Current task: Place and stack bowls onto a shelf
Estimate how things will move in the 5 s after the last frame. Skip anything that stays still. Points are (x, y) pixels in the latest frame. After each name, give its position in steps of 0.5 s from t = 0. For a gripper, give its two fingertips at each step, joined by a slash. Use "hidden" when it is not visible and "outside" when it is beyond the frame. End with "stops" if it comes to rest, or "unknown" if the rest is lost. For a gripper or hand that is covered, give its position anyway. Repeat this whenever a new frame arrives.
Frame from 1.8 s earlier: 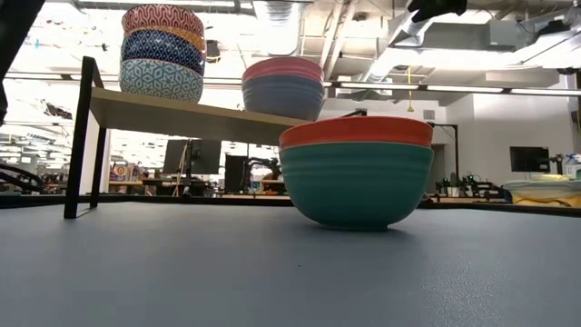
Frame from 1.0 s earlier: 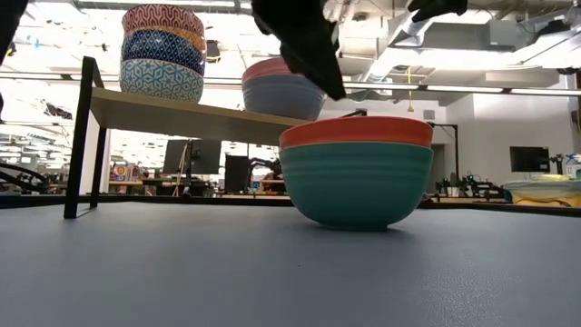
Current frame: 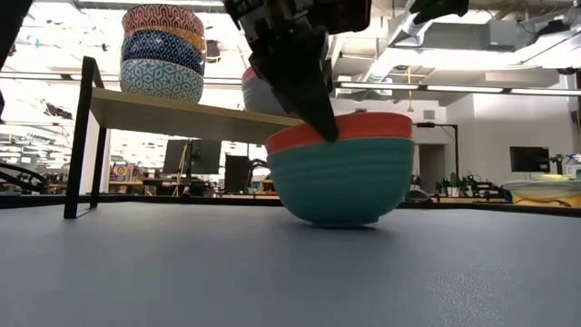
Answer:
orange bowl: (340, 161) (349, 126) (369, 47) (320, 42) (289, 50) (287, 68) (286, 70) stops
teal bowl: (341, 181) (350, 154) (368, 184) stops
robot's left gripper: (333, 140)/(333, 139) (355, 86)/(355, 86) outside outside (303, 36)/(303, 36) (306, 51)/(306, 51) (303, 52)/(303, 52) (301, 53)/(302, 52) (297, 46)/(302, 39) outside (365, 49)/(354, 33)

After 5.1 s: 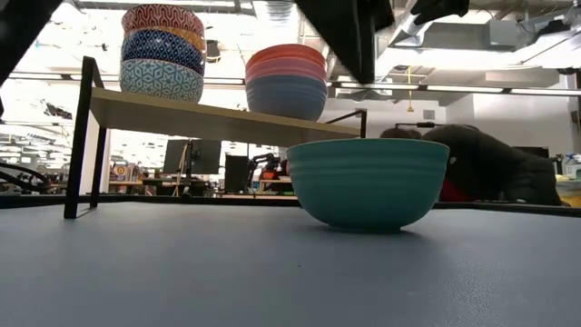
teal bowl: (368, 184) (376, 184) (384, 184) (375, 164) (339, 114) (302, 65) (281, 41) (283, 53) (285, 62) stops
robot's left gripper: (366, 84)/(353, 69) (400, 131)/(394, 120) (390, 174)/(388, 170) (385, 112)/(385, 112) outside outside (294, 32)/(294, 32) (292, 43)/(292, 43) (290, 47)/(290, 47) (289, 54)/(288, 48) (284, 46)/(284, 37)

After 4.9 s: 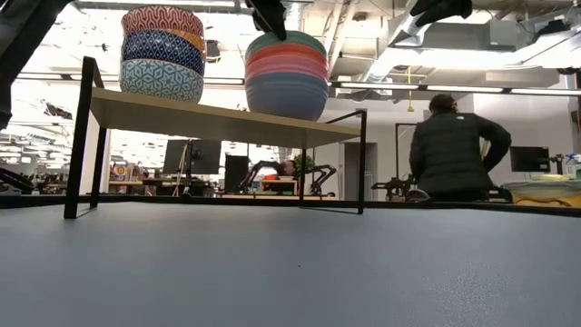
robot's left gripper: (286, 49)/(285, 40) (285, 3)/outside outside outside outside outside outside outside outside outside (48, 19)/outside
robot's right gripper: (412, 14)/(417, 24) (404, 2)/(408, 13) outside outside (461, 17)/(455, 39) (465, 16)/(458, 38) (465, 20)/(458, 41) (464, 19)/(458, 39) (465, 27)/(459, 46) (449, 66)/(443, 84) (448, 96)/(444, 110)

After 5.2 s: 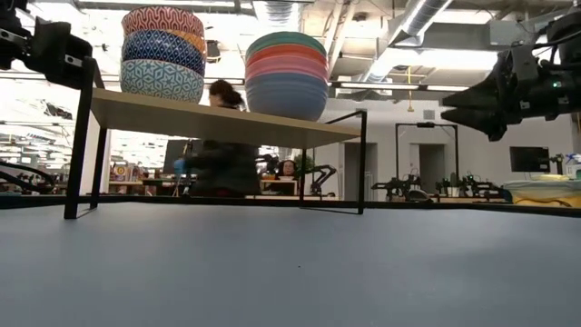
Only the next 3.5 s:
robot's right gripper: (446, 102)/(444, 115) (442, 124)/(442, 135) stops

